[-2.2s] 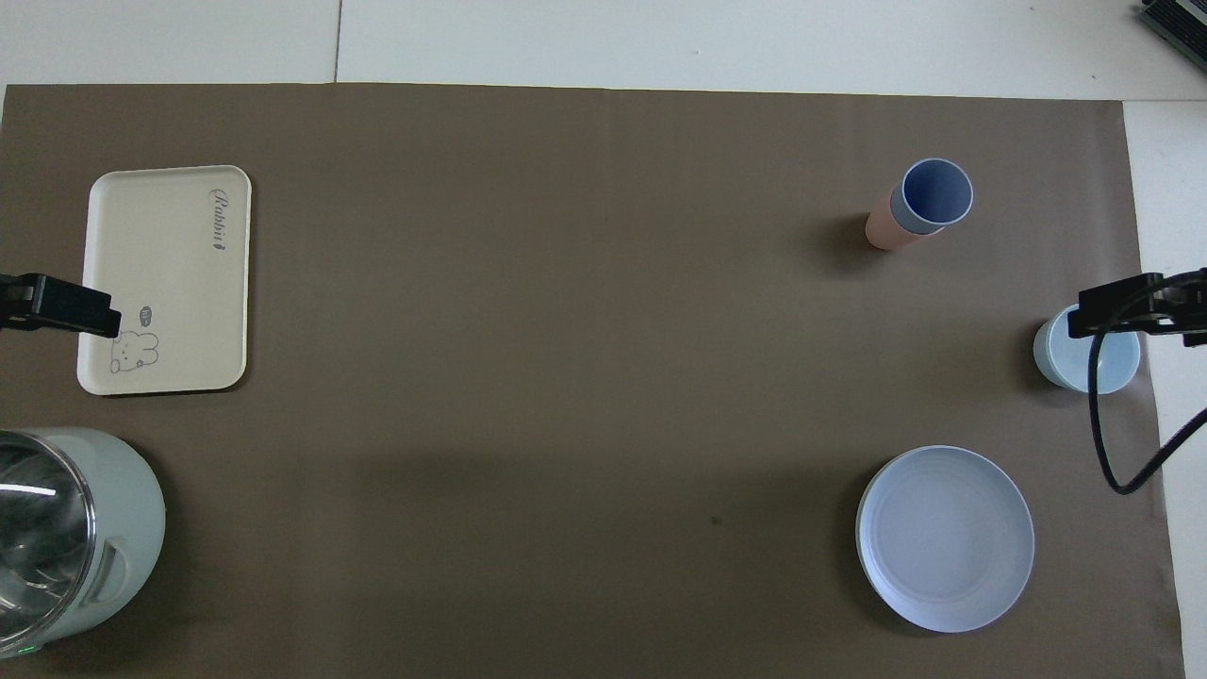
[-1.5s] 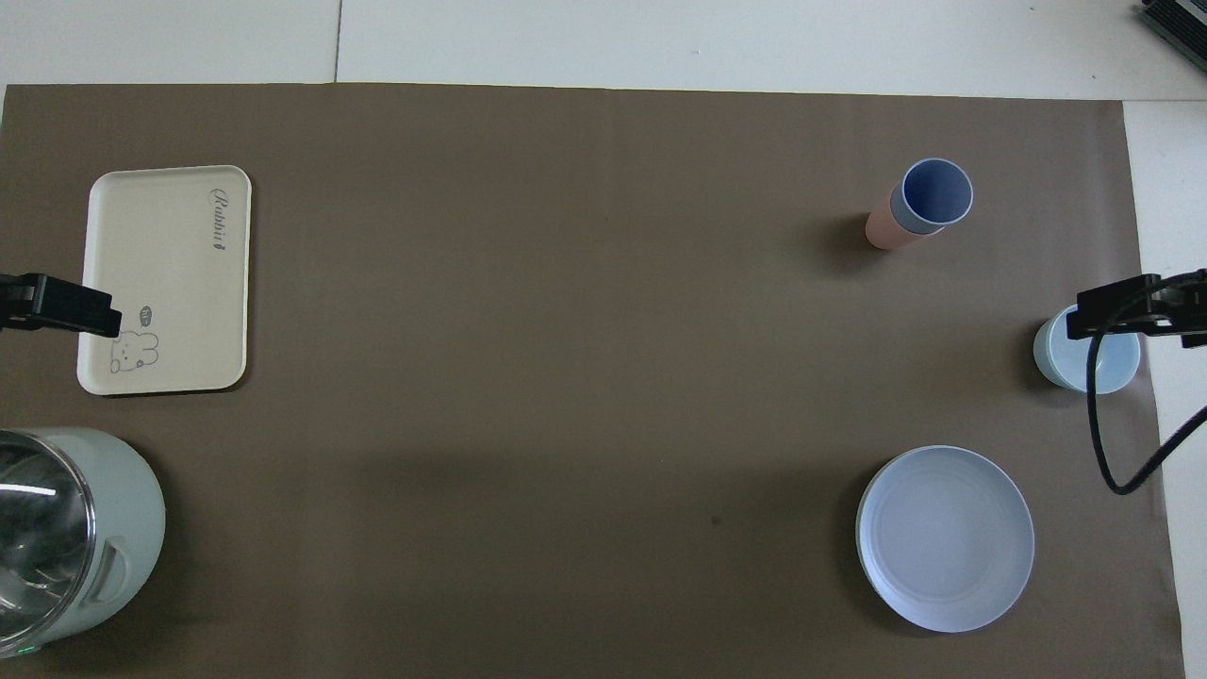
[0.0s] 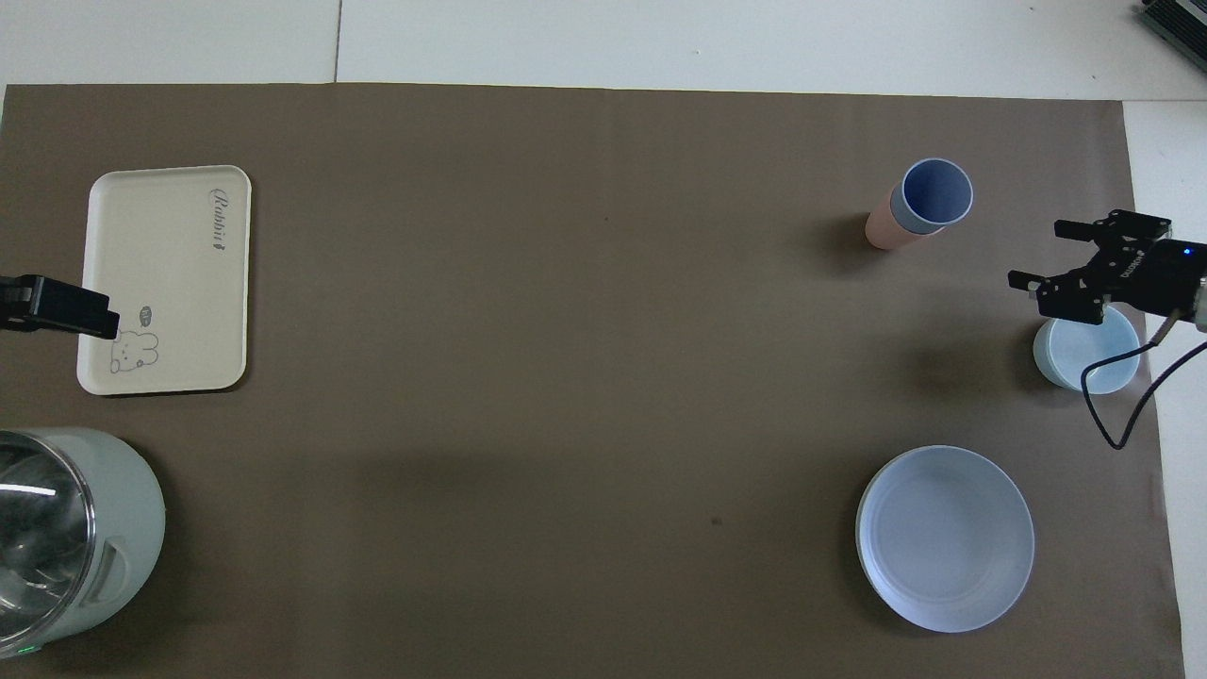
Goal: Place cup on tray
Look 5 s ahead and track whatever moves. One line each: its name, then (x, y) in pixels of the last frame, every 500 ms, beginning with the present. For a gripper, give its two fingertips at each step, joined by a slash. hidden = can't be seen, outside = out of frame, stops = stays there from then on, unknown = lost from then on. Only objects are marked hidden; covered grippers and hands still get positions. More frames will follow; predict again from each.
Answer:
blue cup: (922, 202) (922, 202) (922, 202) (922, 202) (922, 202) (922, 202) (922, 202) (921, 202) (920, 200) (926, 187) (949, 167)
pink cup: (911, 211) (911, 211) (911, 211) (911, 211) (911, 211) (911, 211) (911, 211) (910, 211) (909, 210) (915, 198) (940, 188)
robot's left gripper: (105, 325)/outside (102, 324)/outside (100, 324)/outside (100, 324)/outside (100, 324)/outside (100, 324)/outside (101, 321)/outside (102, 317)/outside (102, 315)/outside (105, 307)/outside (225, 279)/(154, 288)
robot's right gripper: (1056, 227)/(1012, 275) (984, 213)/(948, 256) (953, 199)/(917, 244) (943, 193)/(906, 237) (931, 190)/(893, 233) (932, 186)/(893, 229) (930, 183)/(891, 225) (924, 182)/(885, 225) (923, 185)/(885, 228) (925, 175)/(890, 214) (959, 151)/(917, 197)

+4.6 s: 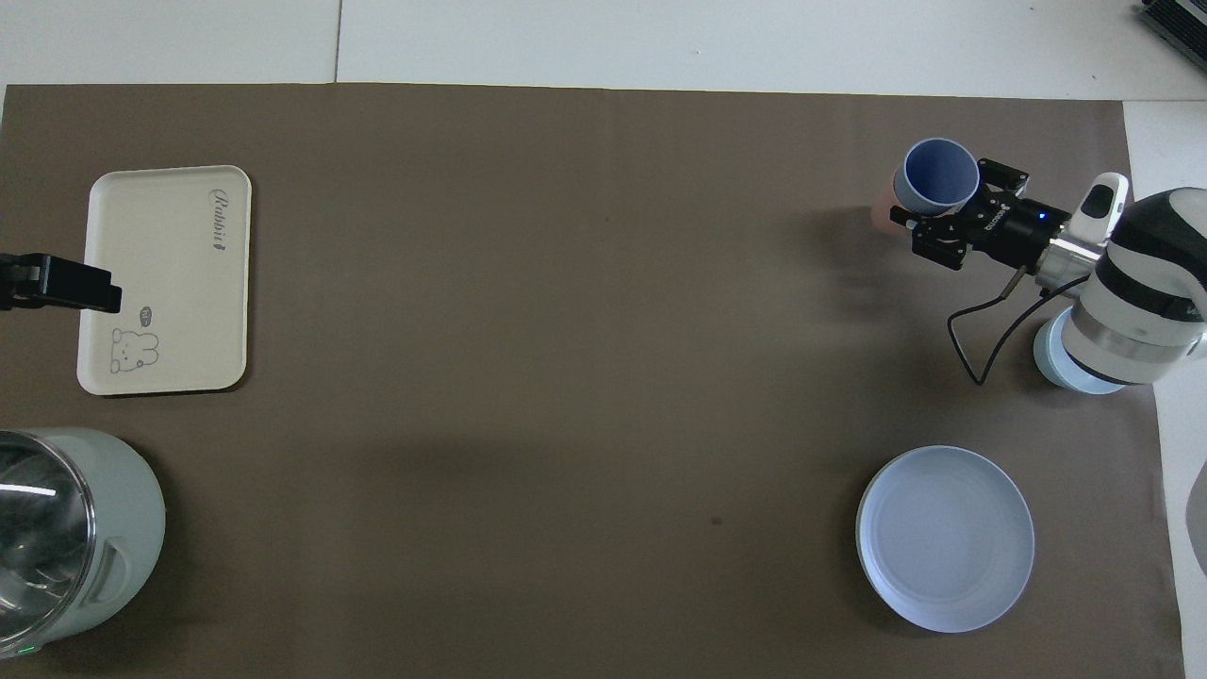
blue cup: (928, 183) (956, 162) (890, 188) (801, 236) (786, 253) (779, 261) (778, 261) (776, 258) (650, 218) (426, 153) (166, 169)
pink cup: (917, 194) (948, 185) (904, 209) (833, 260) (820, 278) (815, 287) (816, 288) (817, 286) (822, 270) (831, 243) (888, 179)
robot's left gripper: (108, 299)/(6, 296) (283, 283)/(215, 294) (443, 230)/(398, 258) (628, 212)/(589, 240) (713, 238)/(675, 258) (746, 266)/(717, 279) (730, 268)/(726, 269) (730, 265)/(727, 267) (655, 202)/(651, 205) (365, 124)/(361, 127) (96, 155)/(93, 155)
robot's right gripper: (929, 167)/(892, 208) (965, 151)/(922, 200) (908, 182)/(864, 240) (834, 222)/(792, 286) (817, 237)/(778, 305) (817, 239)/(779, 308) (819, 243)/(782, 312) (821, 242)/(783, 312) (820, 239)/(782, 309) (838, 215)/(795, 284) (905, 148)/(853, 201)

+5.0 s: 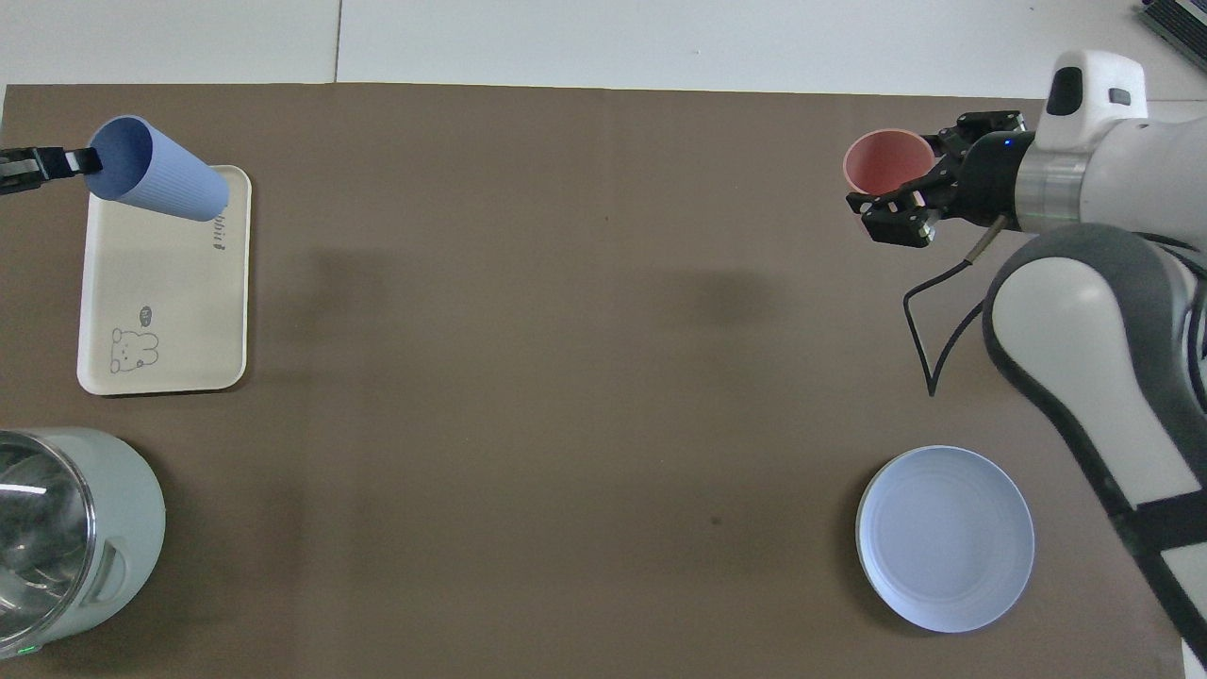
blue cup: (158, 170) (119, 226) (140, 240) stops
pink cup: (890, 177) (924, 172) (922, 197) (917, 214) (914, 222) stops
robot's left gripper: (91, 156)/(88, 156) (55, 219)/(51, 219) (85, 233)/(74, 234) (106, 227)/(47, 231) (59, 267)/outside (131, 273)/(35, 248) (97, 277)/outside (96, 285)/outside (67, 290)/outside (67, 290)/outside (119, 281)/(9, 272)
robot's right gripper: (907, 147)/(855, 200) (946, 141)/(902, 177) (942, 173)/(900, 209) (935, 191)/(894, 230) (928, 203)/(889, 242) (971, 175)/(919, 221) (1005, 176)/(952, 230) (1039, 189)/(978, 248) (997, 228)/(923, 273) (1042, 285)/(949, 310) (1155, 315)/(1045, 319)

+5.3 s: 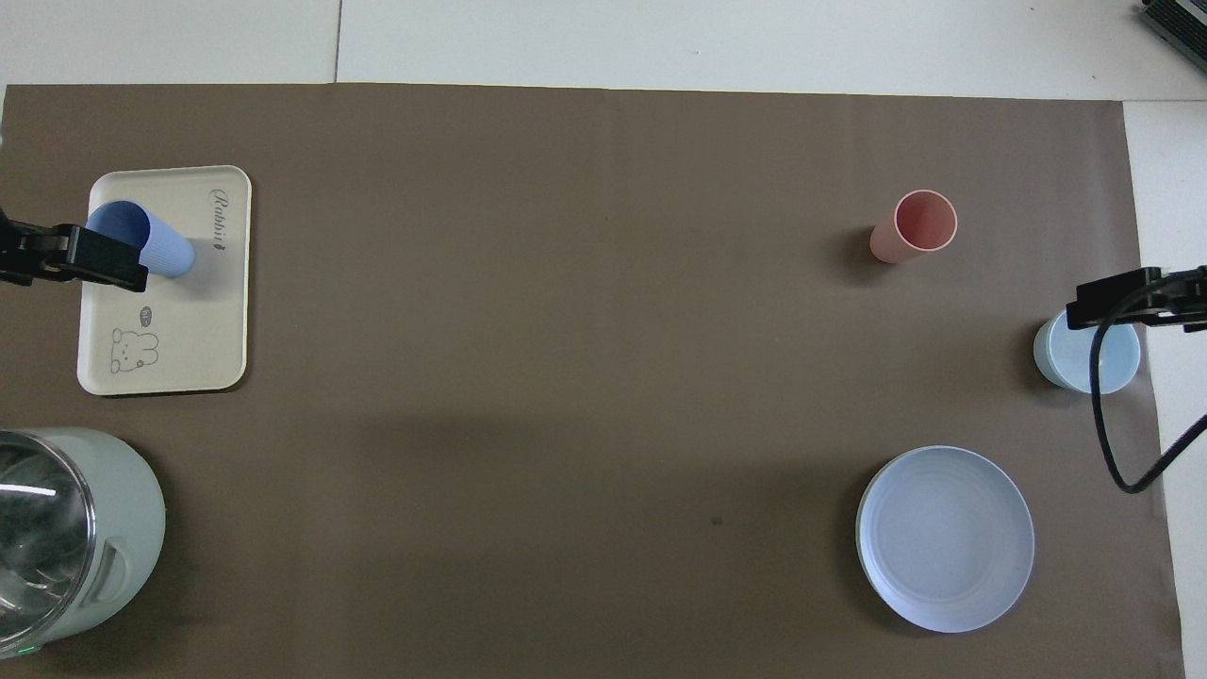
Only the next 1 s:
robot's left gripper: (135, 277)/(28, 272) (164, 286)/(61, 280) (148, 297)/(44, 293)

